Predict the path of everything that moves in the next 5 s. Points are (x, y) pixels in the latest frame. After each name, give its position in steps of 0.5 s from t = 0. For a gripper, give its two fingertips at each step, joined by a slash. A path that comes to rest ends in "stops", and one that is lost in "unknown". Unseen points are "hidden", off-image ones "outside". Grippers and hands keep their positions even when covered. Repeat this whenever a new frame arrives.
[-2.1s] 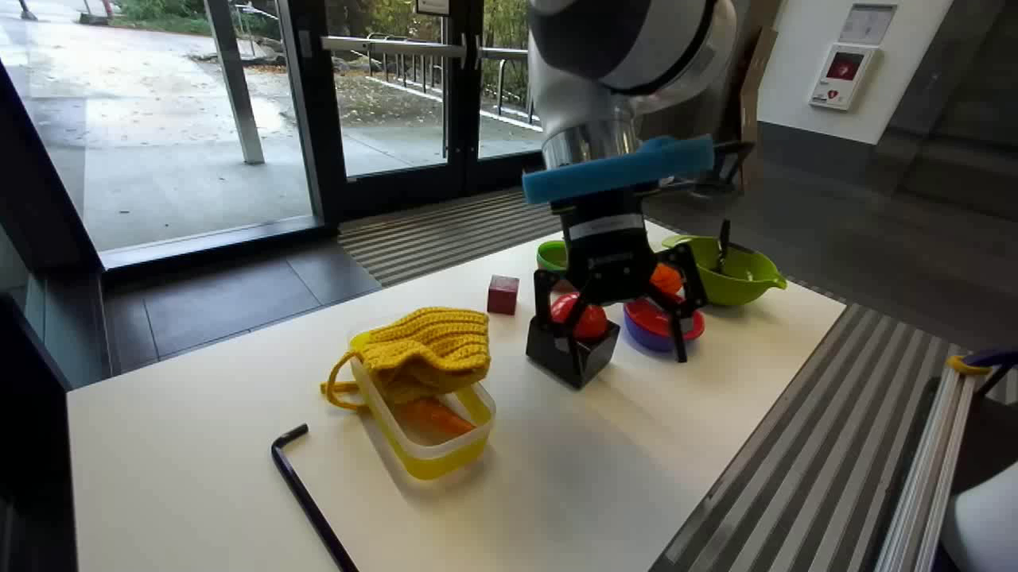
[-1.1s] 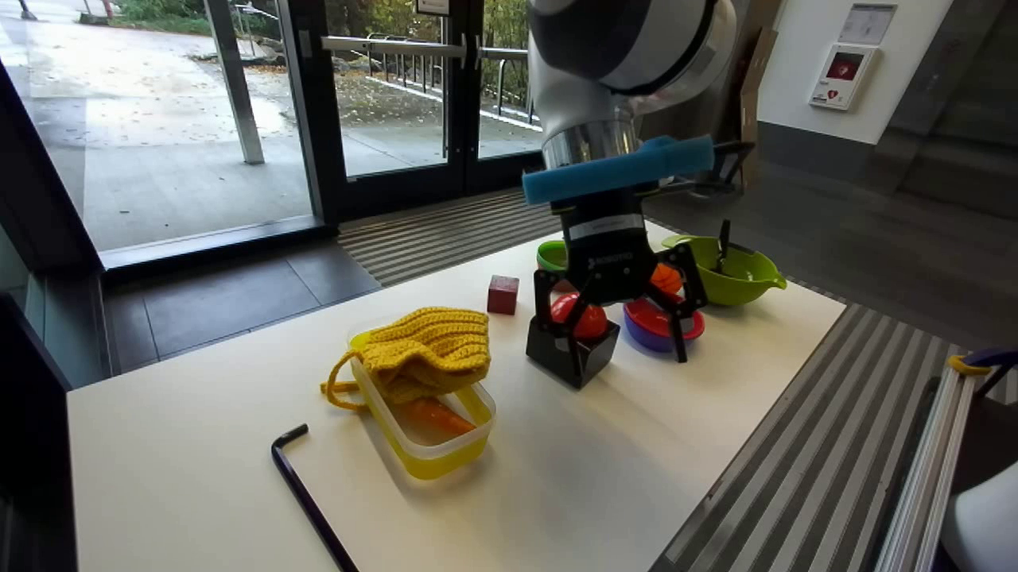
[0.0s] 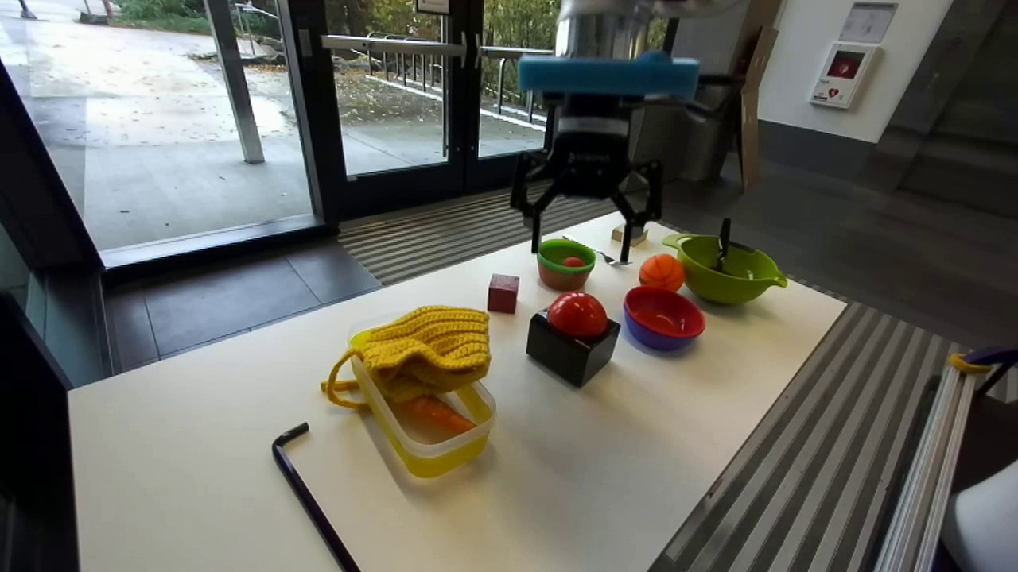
robot gripper: (534, 251)/(624, 261) (596, 157)/(674, 174) (689, 167)/(754, 192) (707, 170)/(769, 193) (739, 151)/(797, 171) (760, 155)/(807, 176) (779, 157)/(816, 181) (783, 165)/(813, 190) (774, 189)/(806, 210) (755, 211)/(797, 225) (752, 218)/(803, 222)

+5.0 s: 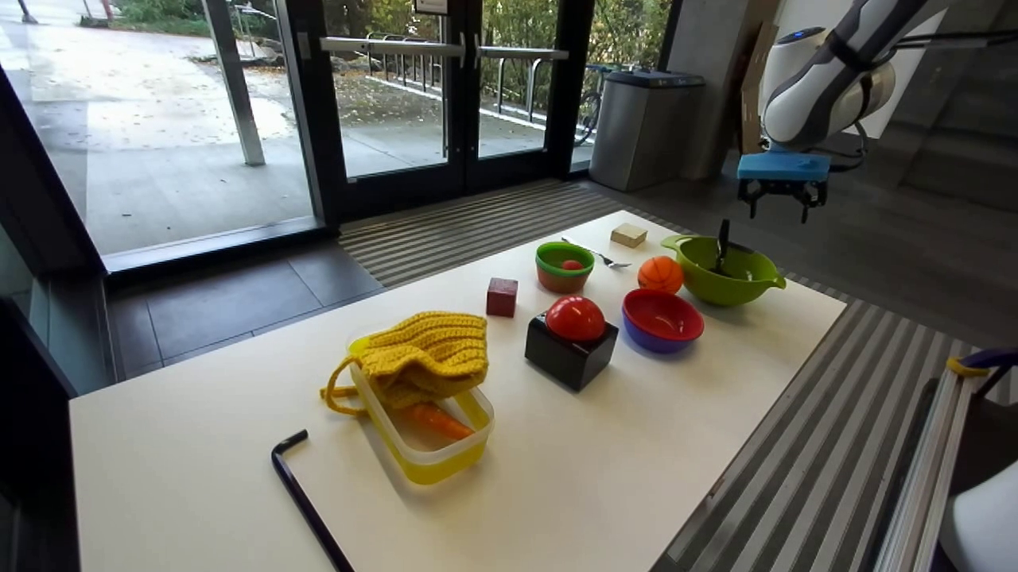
robot gripper: (752, 218)/(803, 222) (743, 213)/(794, 216) (725, 214)/(773, 215) (717, 228)/(762, 229) (720, 228)/(765, 230) (711, 227)/(755, 228) (709, 231)/(741, 232) (719, 234)/(734, 235) (719, 234)/(735, 236) (710, 235)/(740, 236) (703, 234)/(744, 236)

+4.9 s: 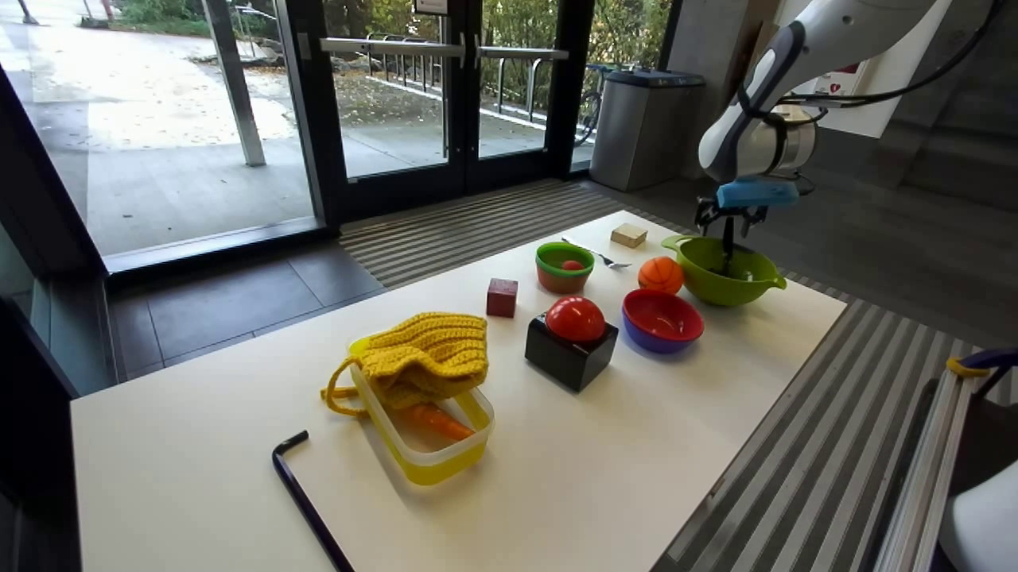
black serving spoon: (727, 249) (727, 249) (727, 250) (728, 250) (728, 251) (728, 250) (721, 246) (717, 236) stops
robot gripper: (703, 235)/(744, 237) (704, 228)/(743, 230) (707, 226)/(741, 227) (713, 230)/(736, 231) (719, 234)/(731, 234) (722, 233)/(731, 233) (720, 226)/(729, 227) (722, 206)/(732, 208) stops

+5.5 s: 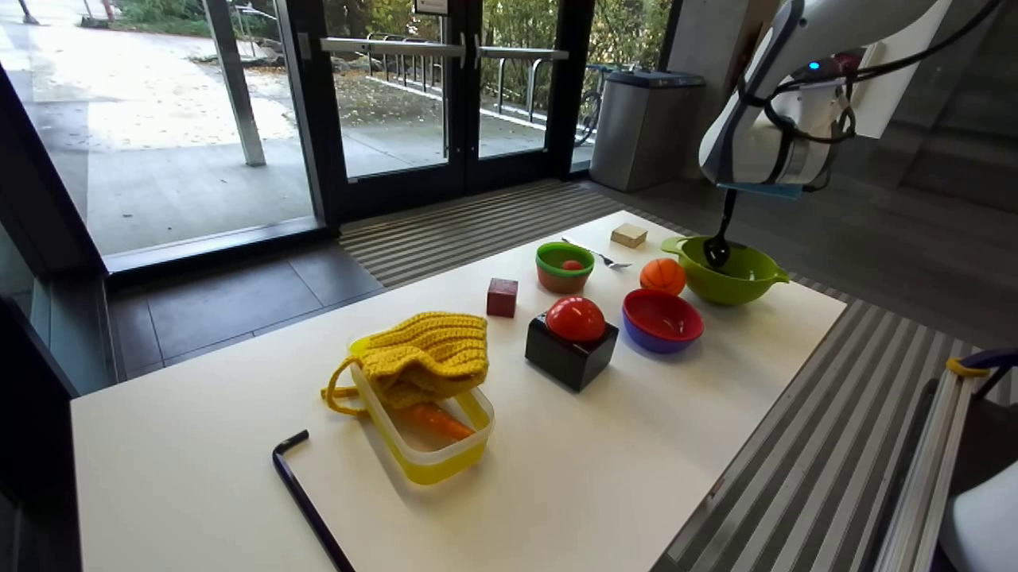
black serving spoon: (722, 232) (719, 235) (714, 243) (710, 247) (708, 245) (699, 226) (699, 215) (704, 213) (711, 215) (731, 221) (772, 232)
robot gripper: (725, 200)/(735, 202) (721, 206)/(730, 208) (714, 215)/(724, 216) (708, 220)/(717, 222) (703, 219)/(713, 221) (698, 199)/(708, 201) (697, 191)/(706, 193) (699, 190)/(709, 191) (705, 191)/(715, 192) (723, 197)/(733, 197) (759, 208)/(768, 208)

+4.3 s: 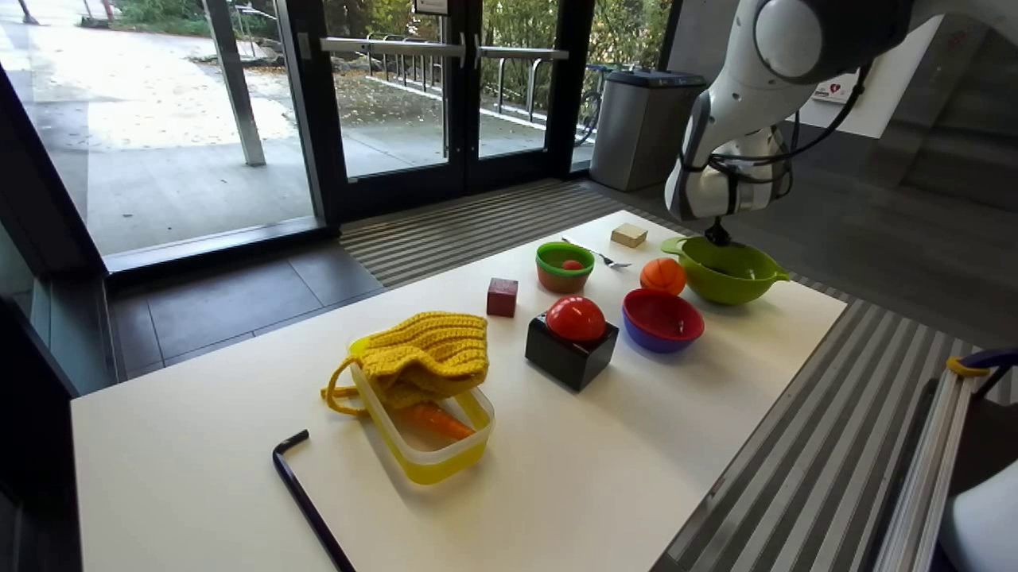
black serving spoon: (717, 218) (758, 229) (797, 244) (809, 254) (783, 231) (758, 221) (742, 225) (732, 237) (728, 253) stops
robot gripper: (711, 194)/(721, 194) (747, 205)/(756, 205) (780, 220)/(790, 220) (790, 229)/(800, 229) (771, 206)/(781, 206) (753, 195)/(763, 195) (741, 199)/(751, 200) (735, 210)/(744, 212) (732, 227)/(741, 229) (721, 219)/(762, 222) (735, 189)/(784, 192)

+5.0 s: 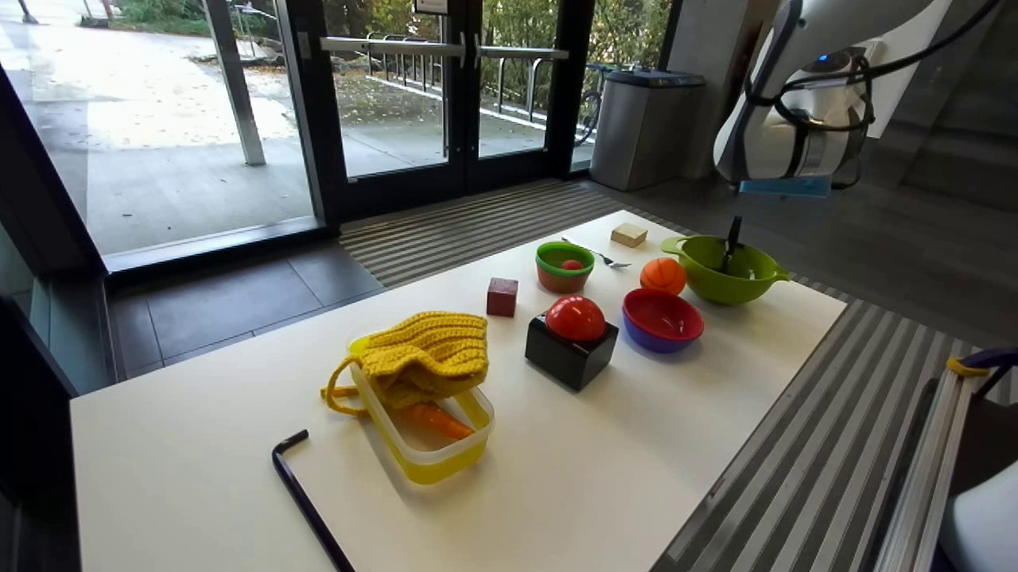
robot gripper: (735, 189)/(784, 192) (742, 190)/(793, 194) (749, 198)/(803, 200) (754, 204)/(808, 206) (750, 196)/(803, 200) (734, 189)/(785, 195) (740, 192)/(787, 197) (745, 201)/(790, 205) (734, 208)/(781, 212) (727, 215)/(774, 217) (721, 220)/(768, 220)

